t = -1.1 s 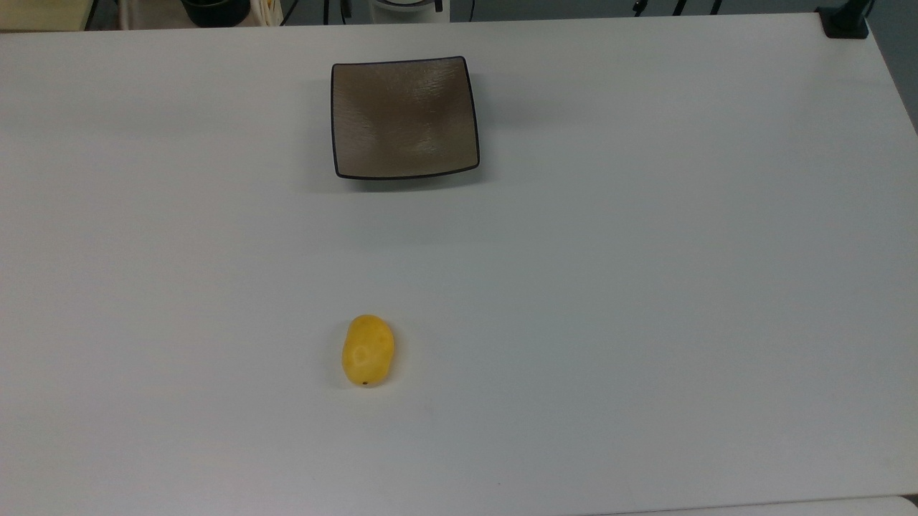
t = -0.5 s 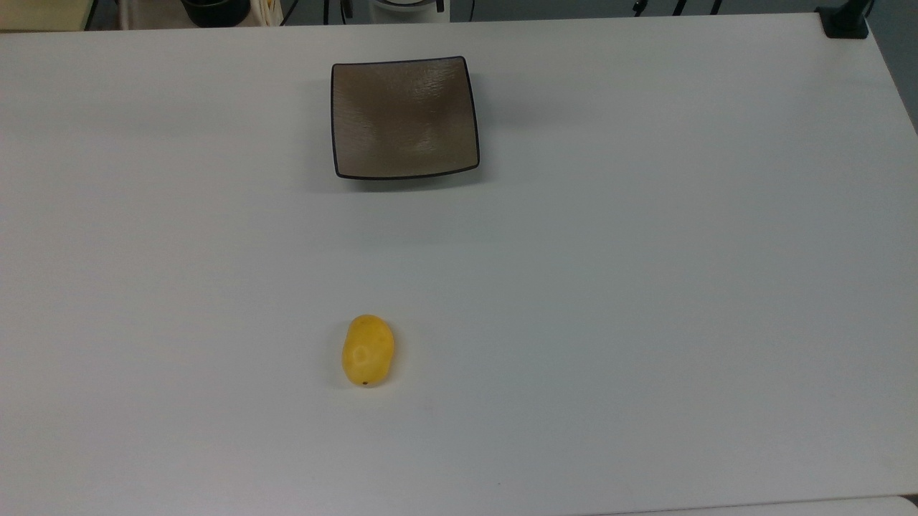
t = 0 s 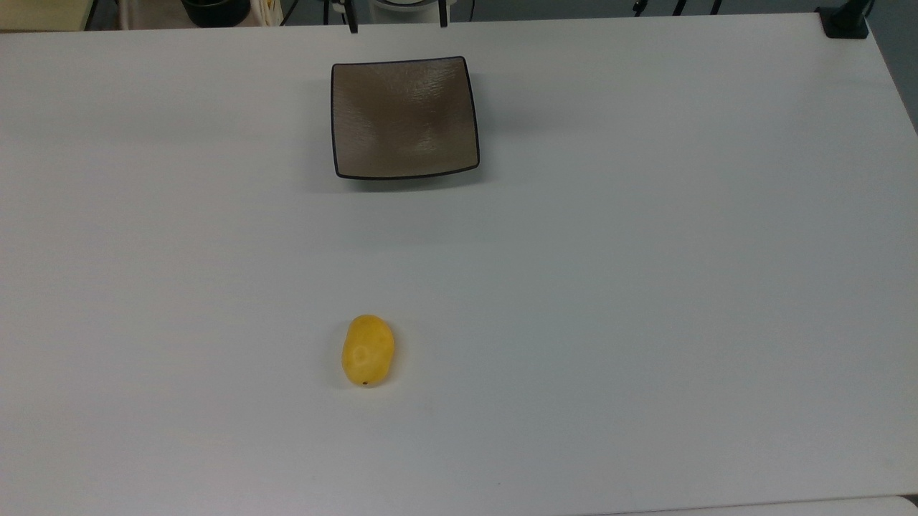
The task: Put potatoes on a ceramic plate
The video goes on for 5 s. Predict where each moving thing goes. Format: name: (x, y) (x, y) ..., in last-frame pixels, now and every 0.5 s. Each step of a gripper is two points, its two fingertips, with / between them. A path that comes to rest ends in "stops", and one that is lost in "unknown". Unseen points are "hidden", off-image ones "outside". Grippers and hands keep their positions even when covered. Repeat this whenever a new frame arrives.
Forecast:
yellow potato: (369, 350) (369, 350) (369, 350) (369, 350) (369, 350) (369, 350) (368, 350) (363, 350) (357, 350) (357, 348) (347, 310)
gripper: (358, 29)/(439, 24) (356, 84)/(439, 80) (335, 152)/(420, 152) (325, 249)/(407, 253) (312, 313)/(388, 322) (319, 339)/(389, 349) (316, 347)/(384, 357) (320, 350)/(387, 359) (334, 356)/(380, 362) (335, 356)/(380, 362) (324, 323)/(373, 329)

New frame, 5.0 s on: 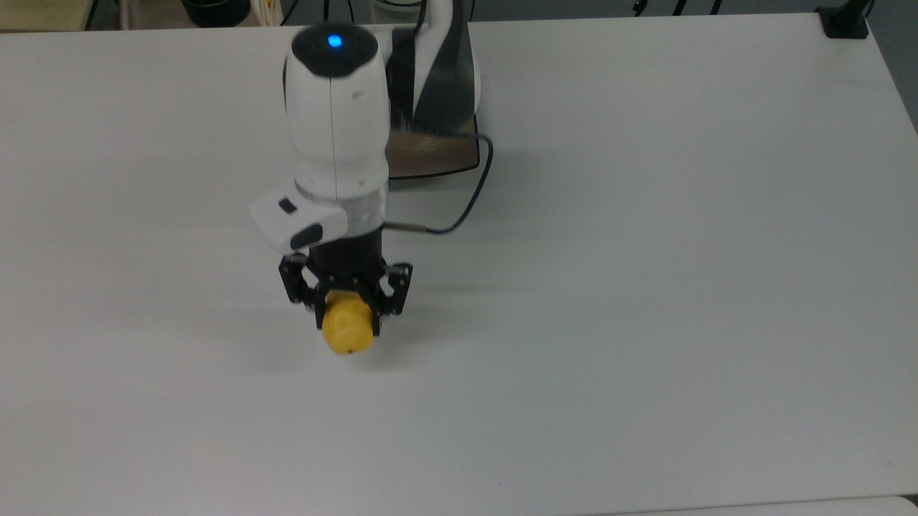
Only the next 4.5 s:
yellow potato: (347, 318) (352, 168) (382, 74) (403, 62) (412, 101) (414, 116) stops
gripper: (324, 327)/(373, 333) (325, 173)/(379, 179) (360, 76)/(411, 79) (381, 67)/(427, 69) (393, 107)/(435, 108) (394, 121)/(434, 121) (393, 122)/(435, 123) (384, 117)/(443, 118) (380, 55)/(451, 59) (382, 2)/(460, 5)

